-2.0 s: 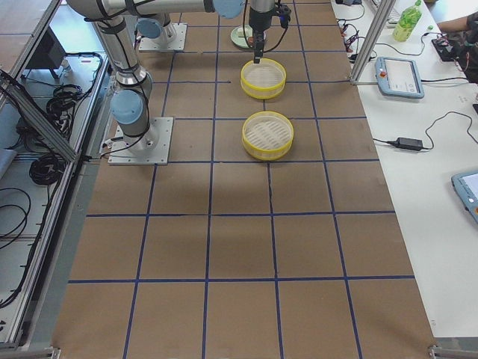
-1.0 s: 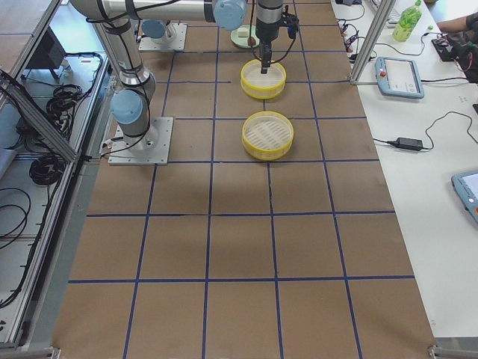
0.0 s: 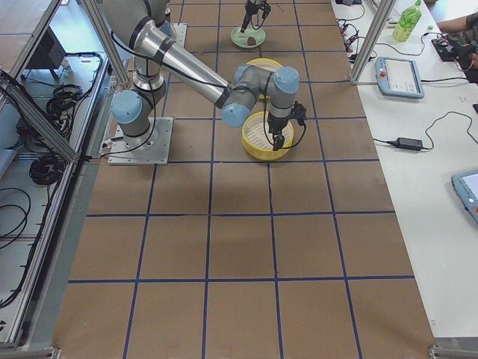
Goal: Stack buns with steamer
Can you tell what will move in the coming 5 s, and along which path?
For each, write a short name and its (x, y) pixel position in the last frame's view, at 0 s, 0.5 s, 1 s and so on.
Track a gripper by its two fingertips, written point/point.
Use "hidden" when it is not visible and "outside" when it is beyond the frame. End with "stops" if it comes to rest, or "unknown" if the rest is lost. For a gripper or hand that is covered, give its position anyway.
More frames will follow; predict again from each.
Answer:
yellow steamer tray: (267, 135) (267, 136) (267, 137) (267, 131) (267, 126) (269, 103) (268, 86) (267, 70) stops
white bun: (241, 33) (247, 31) (252, 29) (258, 42) (264, 55) hidden hidden hidden hidden hidden hidden
right gripper: (276, 150)/(277, 144) (273, 154)/(273, 149) (270, 159)/(270, 154) (271, 152)/(271, 148) (272, 145)/(272, 142) (271, 121)/(271, 118) (267, 102)/(267, 99) (263, 83)/(263, 80) stops
left gripper: (242, 32)/(243, 28) (248, 30)/(249, 27) (253, 28)/(254, 25) (257, 42)/(261, 40) (260, 55)/(267, 56) (261, 55)/(269, 55) outside outside outside outside outside

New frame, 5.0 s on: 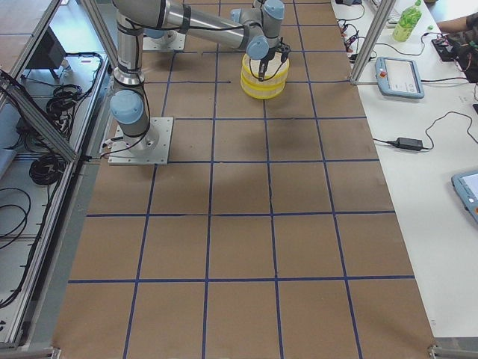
right gripper: (261, 82)/(261, 79) (260, 82)/(260, 79) (260, 81)/(260, 78) (262, 81)/(262, 77) (263, 80)/(263, 76) (261, 71)/(261, 67) (258, 58)/(258, 55) stops
left gripper: outside outside outside outside outside outside (250, 41)/(254, 39) (250, 43)/(253, 39) (250, 40)/(254, 37) (252, 35)/(256, 33) (259, 46)/(263, 43)

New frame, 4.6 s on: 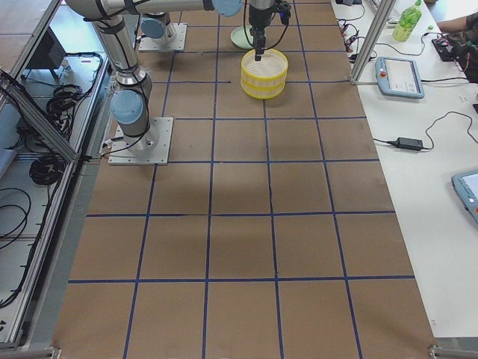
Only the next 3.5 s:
brown bun: hidden hidden (268, 58) (272, 67) (274, 73) stops
left gripper: (252, 34)/(256, 32) (260, 48)/(264, 44) (265, 55)/(268, 51) (262, 46)/(265, 42) (259, 38)/(262, 35) stops

